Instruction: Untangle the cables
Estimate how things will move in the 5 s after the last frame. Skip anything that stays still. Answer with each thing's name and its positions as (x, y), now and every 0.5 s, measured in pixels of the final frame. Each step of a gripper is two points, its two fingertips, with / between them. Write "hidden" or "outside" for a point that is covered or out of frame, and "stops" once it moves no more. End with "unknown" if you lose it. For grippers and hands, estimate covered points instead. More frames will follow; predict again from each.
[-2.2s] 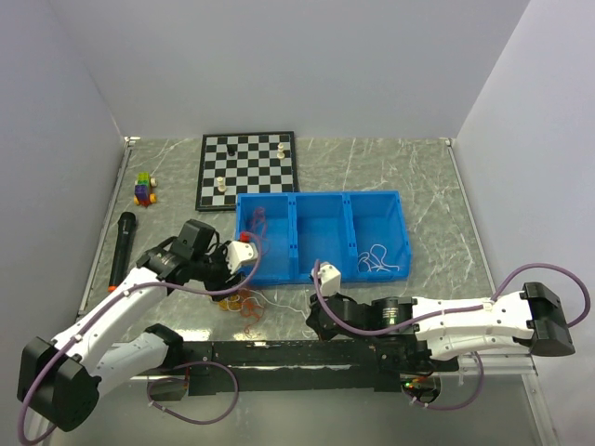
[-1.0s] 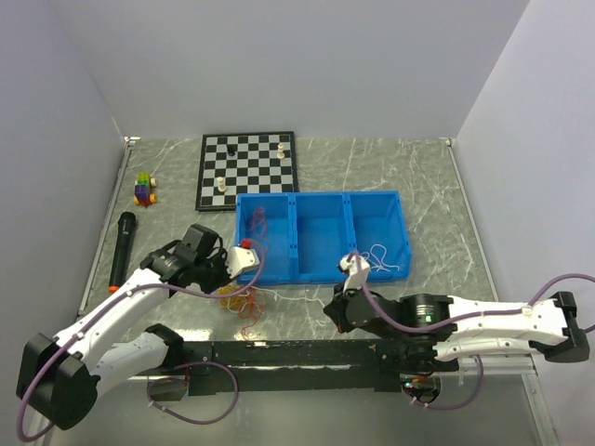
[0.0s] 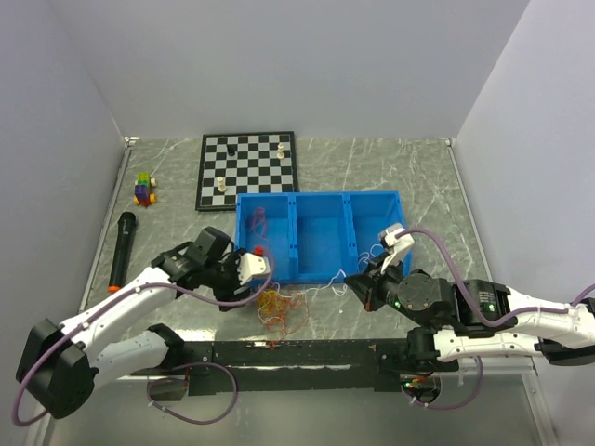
white cable: (315, 290) (320, 291) (326, 290) (343, 269) (365, 241) (399, 220) (438, 191) (548, 152) (514, 152) (410, 178) (401, 176)
orange cable: (286, 309) (287, 309) (287, 309) (292, 300) (281, 295) (272, 303) (270, 291) (253, 295) stops
orange cable: (284, 321) (284, 321) (284, 321) (287, 313) (285, 315) (290, 319) (280, 310) (271, 302) stops
yellow cable: (271, 303) (271, 302) (271, 301) (274, 299) (252, 299) (235, 292) (237, 297) (240, 297) (241, 299) stops
robot's left gripper: (241, 280)/(245, 305) (258, 277)/(262, 293) (261, 290)/(261, 290) (233, 293)/(233, 293) (199, 298)/(199, 298) (192, 300)/(192, 300) (195, 295)/(195, 295) (183, 302)/(183, 302) (196, 277)/(196, 277) (208, 259)/(208, 259) (208, 257)/(208, 257)
robot's right gripper: (343, 279)/(343, 279) (350, 286)/(350, 286) (357, 285)/(357, 285) (380, 258)/(380, 258) (424, 212)/(424, 212) (501, 166)/(501, 166) (548, 126)/(548, 126) outside (581, 93)/(581, 93) (464, 100)/(464, 100) (449, 82)/(449, 82)

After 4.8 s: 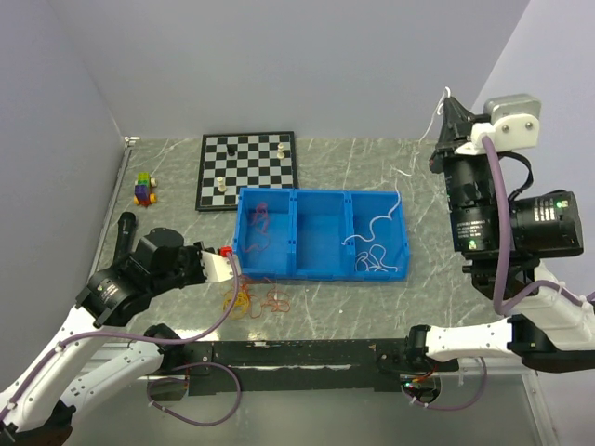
white cable: (400, 178) (403, 171) (427, 182) (384, 215) (368, 225) (366, 230) (369, 239) (369, 232) stops
orange cable: (254, 294) (252, 292) (250, 290) (250, 290) (250, 290) (250, 290) (240, 291) stops
robot's left gripper: (208, 257)/(208, 257) (208, 248)/(208, 248) (210, 249)/(210, 249) (212, 247)/(212, 247) (213, 247)/(213, 247) (216, 251)/(217, 253) (220, 252)/(223, 265) (214, 290)/(214, 304) (221, 276)/(222, 289) (213, 263)/(214, 268) (210, 274)/(211, 289)
robot's right gripper: (443, 95)/(443, 95) (461, 75)/(461, 75) (478, 69)/(478, 69) (414, 116)/(414, 116) (401, 154)/(401, 154) (379, 219)/(379, 219) (366, 221)/(390, 223) (341, 238)/(367, 234) (341, 253)/(363, 250) (344, 254)/(362, 252) (349, 255)/(366, 253)

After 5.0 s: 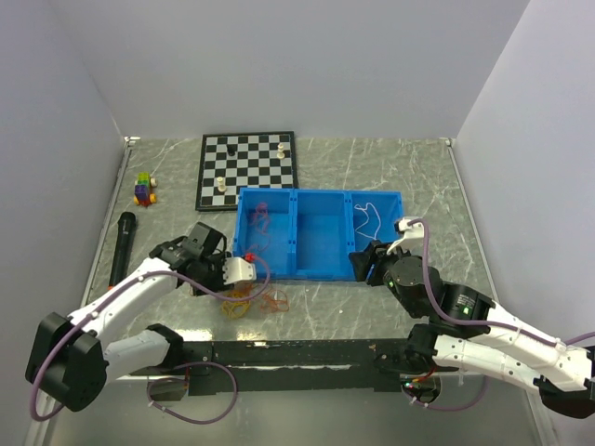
orange cable: (242, 293) (242, 288) (245, 266) (243, 249) (223, 236) (205, 232) (184, 233) (147, 193) (187, 147) (294, 177) (277, 192)
orange cable: (273, 301) (273, 301) (263, 295) (259, 292) (251, 287) (241, 282) (244, 280) (259, 294) (286, 298) (324, 282) (349, 261)
yellow cable: (237, 304) (237, 304) (229, 287) stops
robot's left gripper: (211, 274)/(212, 289) (211, 277)/(211, 277) (219, 228)/(219, 228) (227, 216)/(227, 216) (210, 180)/(210, 180) (190, 179)/(190, 179) (172, 170)/(172, 170) (104, 120)/(104, 120) (198, 84)/(198, 84) (275, 140)/(275, 140) (277, 148)/(277, 148)
robot's right gripper: (349, 255)/(366, 253) (353, 256)/(364, 255) (353, 256)/(361, 254) (350, 255)/(359, 253) (293, 277)/(316, 259) (231, 292)/(251, 265) (237, 290)/(238, 290) (263, 312)/(263, 312) (288, 316)/(288, 316) (318, 286)/(318, 286) (336, 266)/(336, 266)

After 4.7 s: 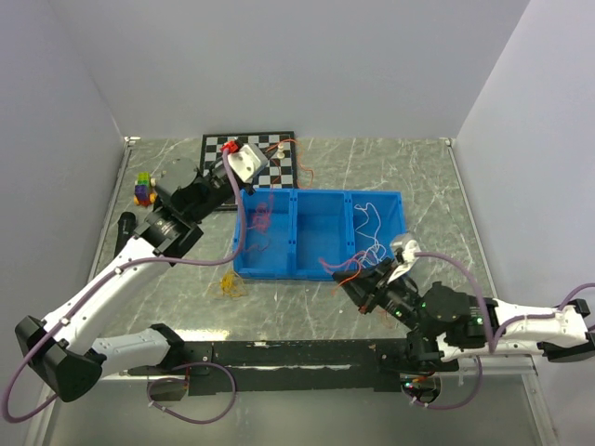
orange cable: (280, 184) (274, 200) (271, 215) (271, 227) stops
orange cable: (351, 274) (348, 249) (343, 228) (335, 213) (332, 208) (281, 199) (267, 207) (268, 221) (269, 231) (269, 229) (270, 226)
robot's left gripper: (277, 148)/(277, 148) (277, 151)/(277, 151) (262, 187)/(262, 187) (253, 216)/(256, 218) (234, 182)/(257, 195) (166, 155)/(199, 165) (155, 171)/(187, 181) (159, 175)/(190, 184) (166, 180)/(195, 190) (180, 236)/(202, 249) (178, 228)/(199, 242)
robot's right gripper: (330, 274)/(330, 274) (335, 254)/(335, 254) (322, 222)/(322, 222) (318, 195)/(318, 195) (324, 185)/(324, 185) (262, 165)/(262, 165) (258, 179)/(258, 179) (260, 207)/(260, 207) (260, 224)/(278, 221) (239, 276)/(251, 268) (237, 296)/(246, 288)

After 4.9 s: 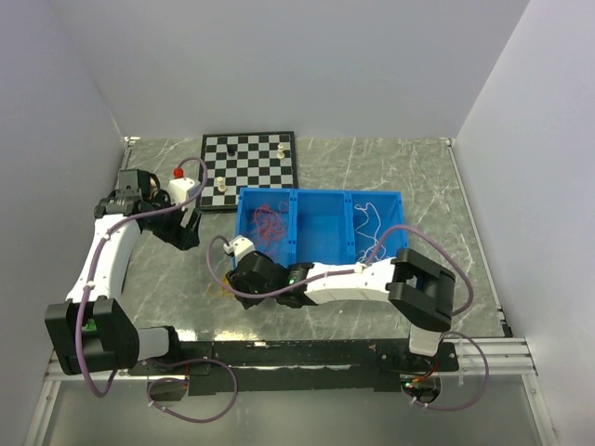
yellow cable: (229, 283) (229, 283) (229, 283) (228, 286) (238, 293) (258, 315) (264, 309) (266, 308) (268, 310) stops
robot's left gripper: (178, 229)/(199, 243) (178, 228)/(200, 243) (179, 229)/(201, 244) (179, 230)/(201, 244) (181, 233)/(202, 247) (222, 262)/(229, 288) (229, 284)/(236, 310) (234, 283)/(243, 304) (240, 282)/(248, 305) (245, 288)/(251, 310) (253, 290)/(258, 311)
robot's right gripper: (237, 296)/(247, 288) (244, 291)/(245, 290) (258, 302)/(262, 299) (237, 285)/(244, 279) (258, 300)/(258, 300) (269, 313)/(269, 313) (276, 309)/(276, 309) (279, 309)/(279, 309) (280, 312)/(280, 312) stops

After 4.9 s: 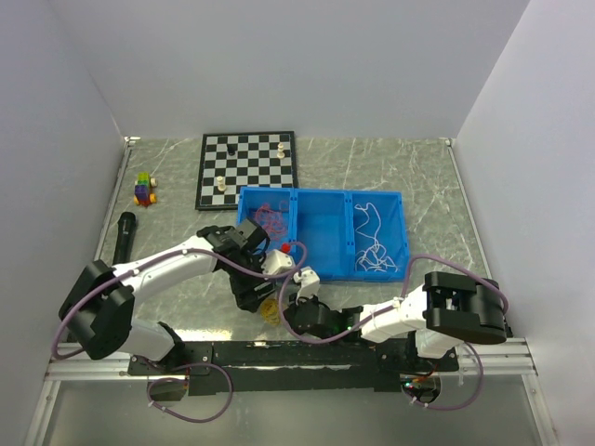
yellow cable: (271, 310) (270, 310) (270, 309) (271, 309) (273, 309) (273, 310) (275, 309) (281, 308) (261, 297) (250, 279) (267, 269)
robot's left gripper: (251, 292)/(256, 311) (260, 290)/(265, 305) (261, 297)/(261, 297) (258, 292)/(261, 301) (261, 298)/(262, 300) (262, 292)/(267, 303) (264, 296)/(264, 296) (249, 281)/(249, 281) (238, 266)/(238, 266) (241, 258)/(241, 258) (247, 240)/(247, 240)
robot's right gripper: (284, 313)/(284, 313) (283, 313)/(283, 313) (283, 312)/(283, 312) (285, 313)/(285, 313) (286, 314)/(286, 314) (285, 313)/(285, 313) (285, 313)/(285, 313) (293, 307)/(293, 307) (299, 311)/(307, 309) (298, 310)/(313, 304) (277, 302)/(295, 291)

